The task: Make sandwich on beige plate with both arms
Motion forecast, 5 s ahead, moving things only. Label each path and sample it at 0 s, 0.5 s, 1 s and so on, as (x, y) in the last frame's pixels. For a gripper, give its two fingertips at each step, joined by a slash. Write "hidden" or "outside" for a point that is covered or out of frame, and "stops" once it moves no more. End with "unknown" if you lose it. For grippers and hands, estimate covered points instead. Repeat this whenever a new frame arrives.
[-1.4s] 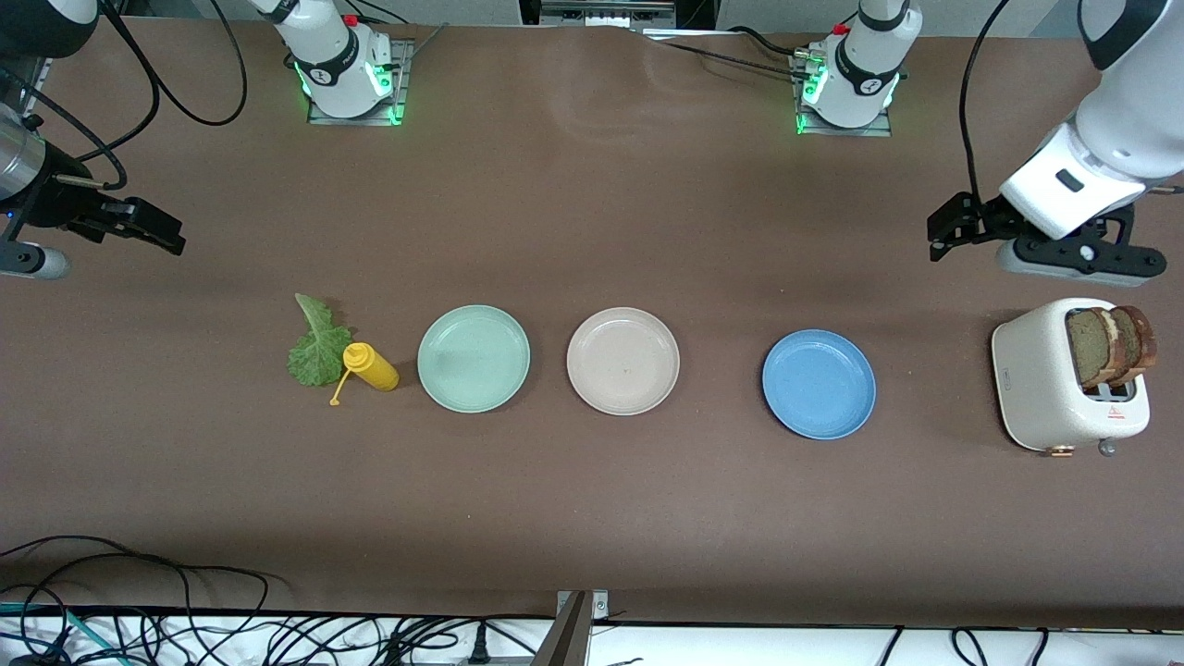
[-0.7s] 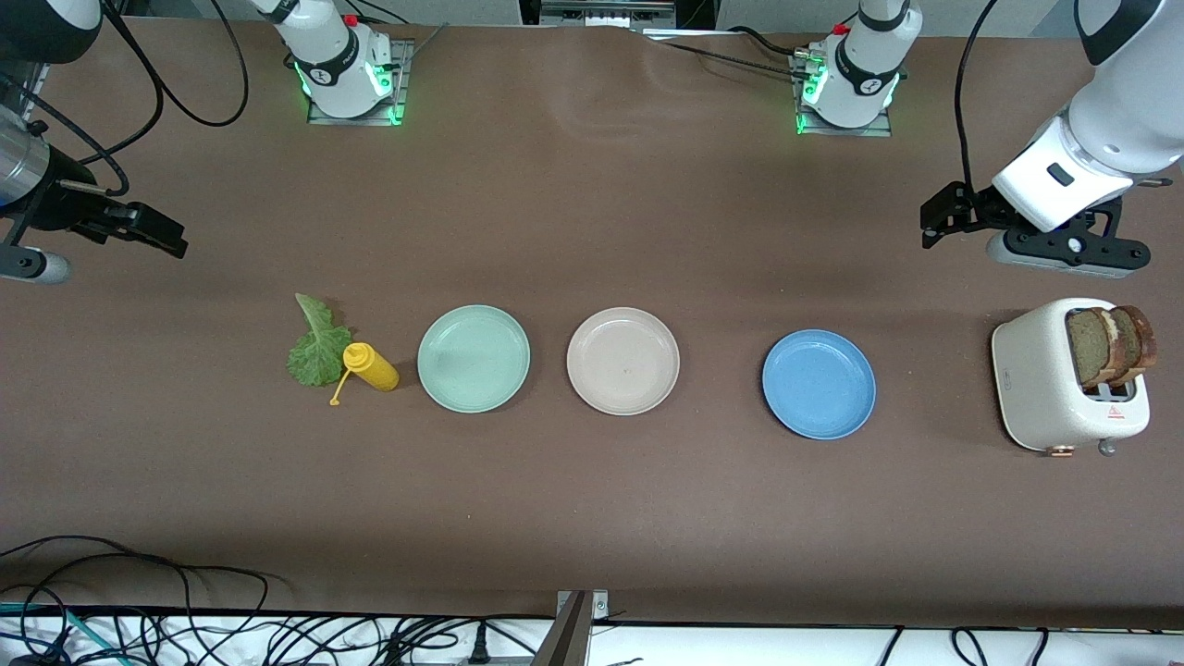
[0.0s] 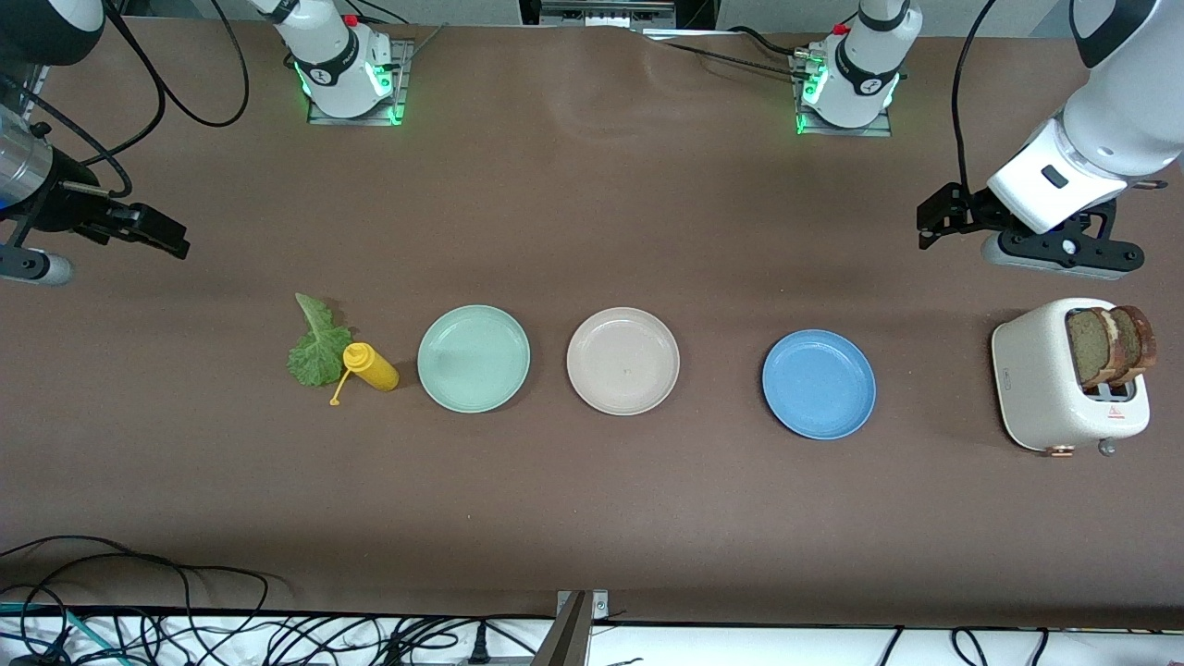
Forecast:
robot's right gripper: (110, 238)/(181, 252) (117, 243)/(187, 256) (120, 244)/(190, 256) (123, 247)/(193, 259) (127, 251)/(196, 263) (129, 253)/(198, 265) (130, 254)/(199, 266) stops

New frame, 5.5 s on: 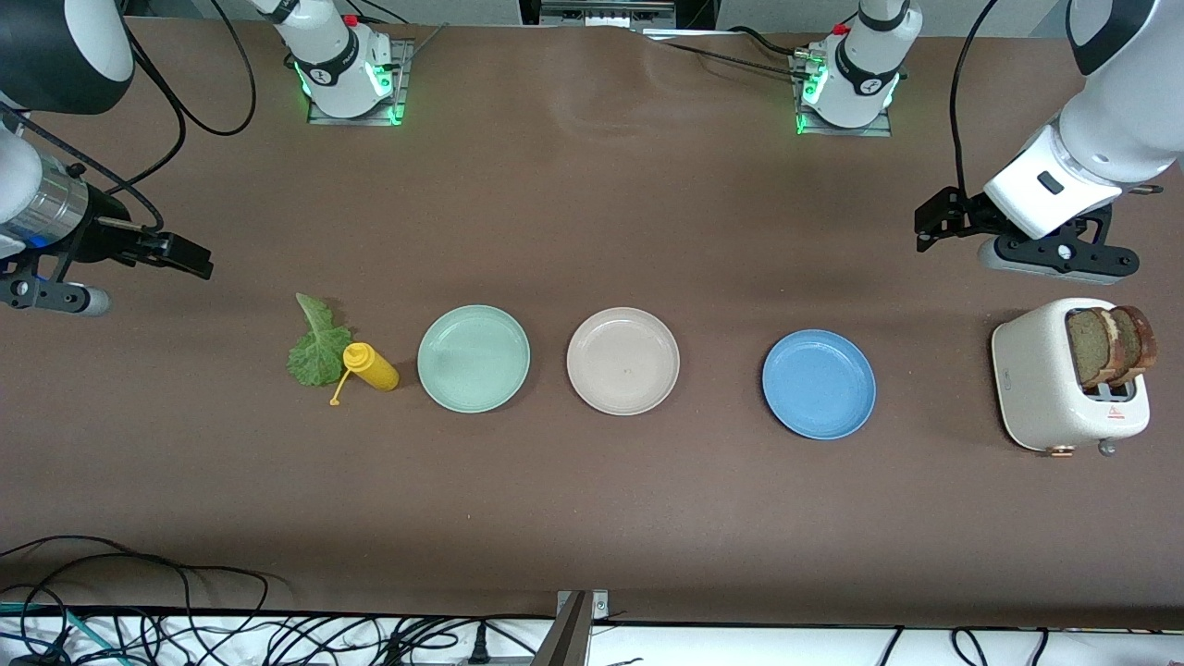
green lettuce leaf: (318, 346) (318, 346) (318, 346) (318, 346) (318, 346) (318, 346) (318, 346) (318, 346) (302, 349) (279, 352) (252, 353)
bread slice: (1095, 346) (1095, 346) (1095, 346) (1095, 346) (1095, 346) (1095, 346) (1095, 346) (1095, 346) (1101, 338) (1109, 328) (1097, 319)
robot's left gripper: (922, 244)/(995, 255) (921, 246)/(993, 257) (914, 261)/(985, 271) (960, 298)/(1028, 300) (1006, 307)/(1076, 304) (1049, 305)/(1117, 296) (1082, 315)/(1148, 308) (1069, 330)/(1130, 325) (1068, 347)/(1105, 344) (1104, 334)/(1114, 333) (1116, 303)/(1124, 303)
robot's right gripper: (137, 260)/(205, 272) (147, 266)/(214, 278) (187, 295)/(248, 306) (220, 307)/(276, 318) (249, 310)/(301, 319) (269, 315)/(319, 322) (280, 321)/(329, 326) (292, 318)/(339, 324) (306, 320)/(335, 324) (308, 329)/(310, 329) (261, 320)/(264, 320)

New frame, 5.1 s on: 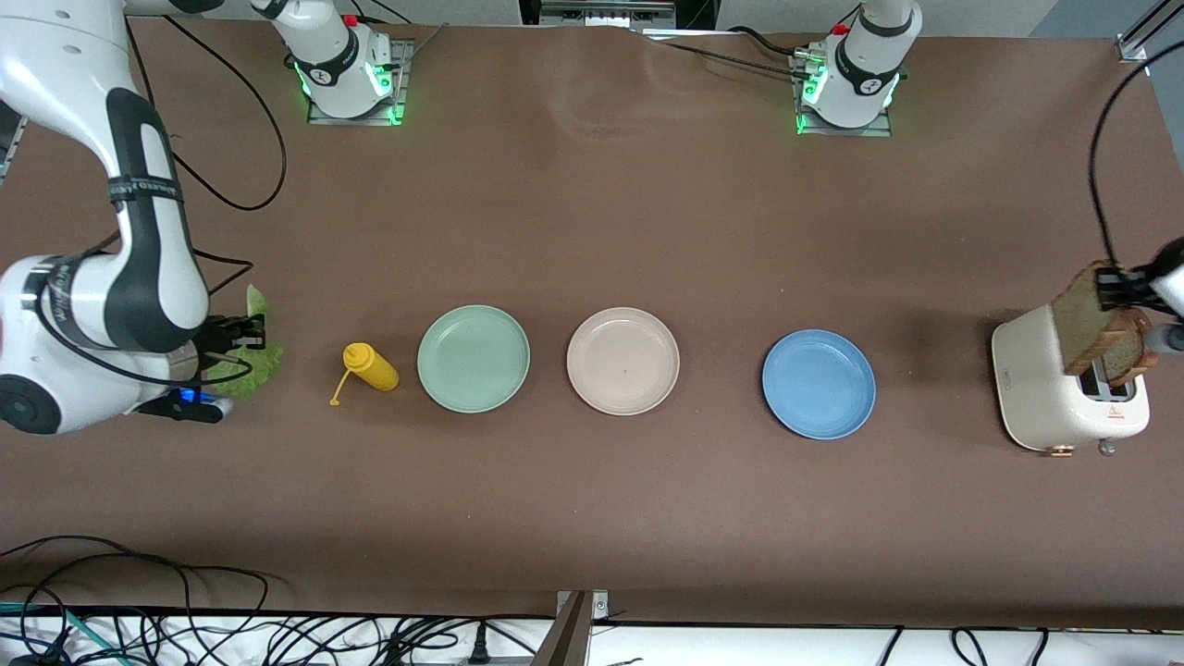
green lettuce leaf: (246, 352) (216, 334) (212, 329) (213, 329) (214, 329) (214, 330) (218, 328) (246, 317) (338, 317) (433, 338) (523, 362)
bread slice: (1088, 318) (852, 318) (687, 310) (639, 327) (636, 345) (637, 361) (646, 368) stops
robot's left gripper: (1098, 302)/(1106, 303) (859, 291)/(865, 295) (696, 289)/(701, 292) (641, 329)/(645, 331) (635, 342)/(638, 344) (657, 358)/(665, 363) (676, 362)/(702, 383) (723, 362)/(757, 390) (827, 311)/(889, 334) (869, 284)/(941, 297) (895, 278)/(968, 288)
robot's right gripper: (256, 318)/(259, 318) (225, 291)/(228, 291) (224, 290)/(226, 291) (225, 291)/(228, 291) (226, 291)/(229, 291) (226, 292)/(229, 292) (223, 294)/(226, 294) (247, 287)/(250, 287) (342, 281)/(345, 281) (458, 308)/(461, 309) (551, 334)/(554, 334)

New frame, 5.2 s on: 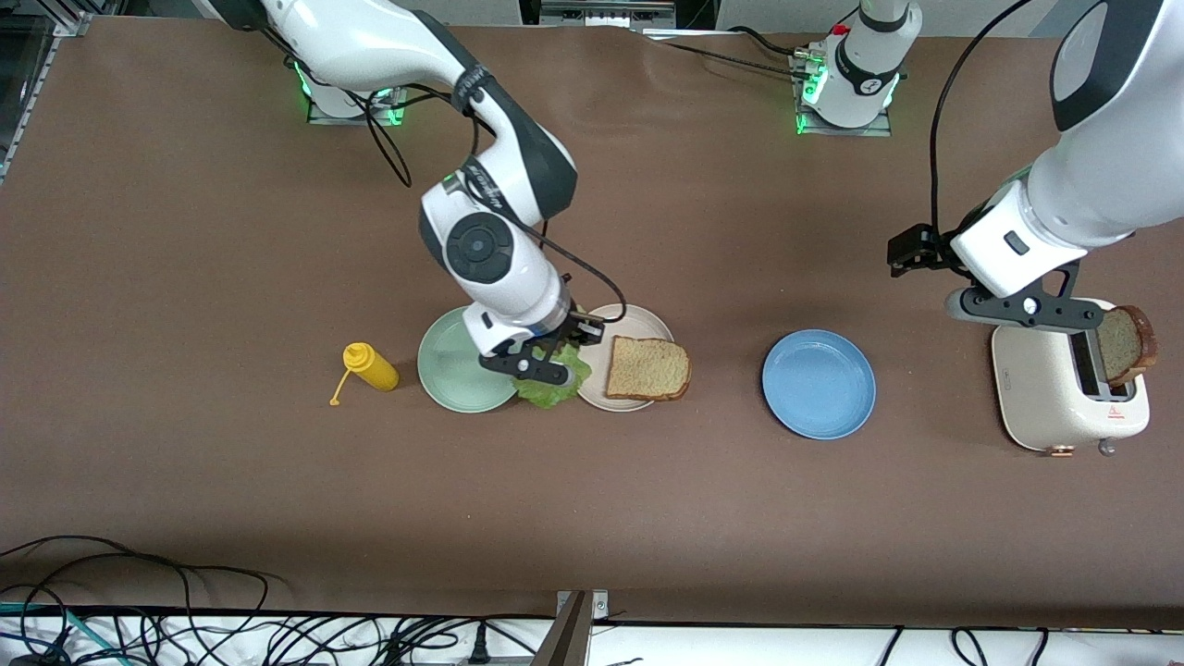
green lettuce leaf: (551, 370) (598, 372) (626, 372) stops
robot's left gripper: (897, 268)/(970, 278) (922, 241)/(999, 250) (918, 241)/(992, 250) (947, 249)/(1020, 254) (950, 243)/(1024, 249) (958, 244)/(1032, 249) stops
robot's right gripper: (572, 340)/(575, 341) (629, 349)/(631, 350) (649, 346)/(651, 346) (647, 347)/(664, 351) (607, 328)/(654, 345) (524, 313)/(577, 330) (419, 319)/(477, 332) (361, 318)/(421, 332) (291, 331)/(351, 334) (305, 324)/(361, 309) (277, 334)/(327, 299)

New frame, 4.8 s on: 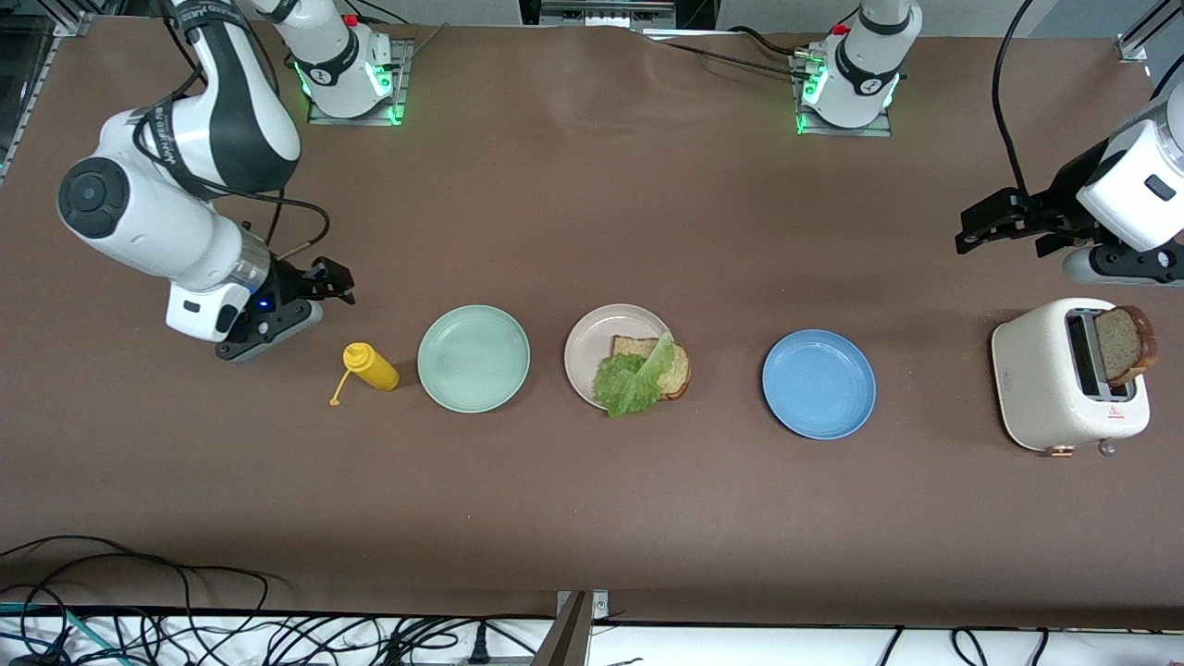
yellow mustard bottle: (370, 366) (370, 366) (370, 366) (370, 366) (370, 366) (370, 366) (370, 366) (371, 369) (377, 376) (398, 374) (436, 357)
robot's left gripper: (961, 244)/(1035, 248) (959, 244)/(1032, 248) (946, 242)/(1020, 248) (920, 242)/(993, 250) (913, 240)/(985, 250) (898, 238)/(973, 249) stops
robot's right gripper: (296, 328)/(348, 301) (280, 343)/(323, 303) (283, 354)/(314, 308) (315, 370)/(339, 324) (332, 378)/(354, 332) (354, 382)/(373, 336) (363, 388)/(383, 341) (374, 387)/(390, 348) (388, 387)/(395, 370) (391, 385)/(395, 377) (424, 372)/(430, 365)

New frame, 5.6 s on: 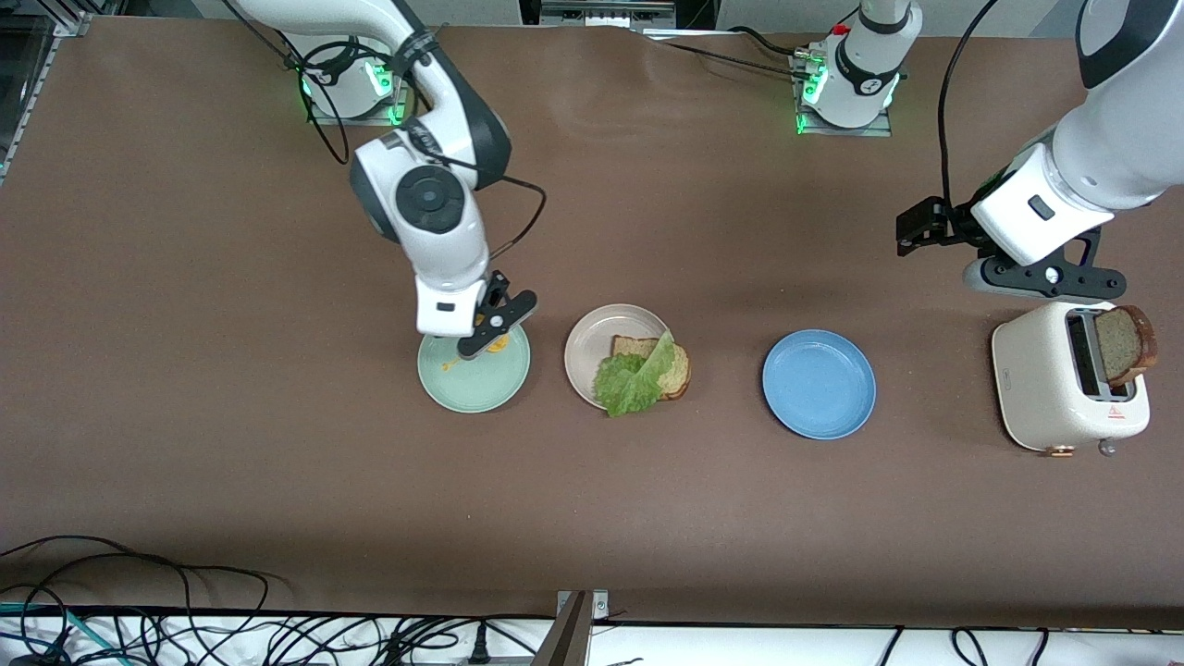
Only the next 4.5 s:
yellow mustard bottle: (485, 335) (513, 324) (530, 314) (523, 309) (501, 315) (477, 323) (422, 347) (376, 357) (361, 364) (353, 368)
robot's left gripper: (903, 247)/(977, 256) (887, 240)/(959, 251) (869, 229)/(939, 244) (856, 219)/(925, 235) (853, 218)/(922, 234) (846, 211)/(915, 228) stops
robot's right gripper: (470, 328)/(478, 323) (506, 318)/(514, 313) (518, 314)/(524, 310) (518, 300)/(524, 296) (514, 308)/(519, 303) (465, 320)/(472, 315) (407, 337)/(415, 331) (370, 354)/(378, 347) (365, 363)/(371, 356) (366, 373)/(370, 365)

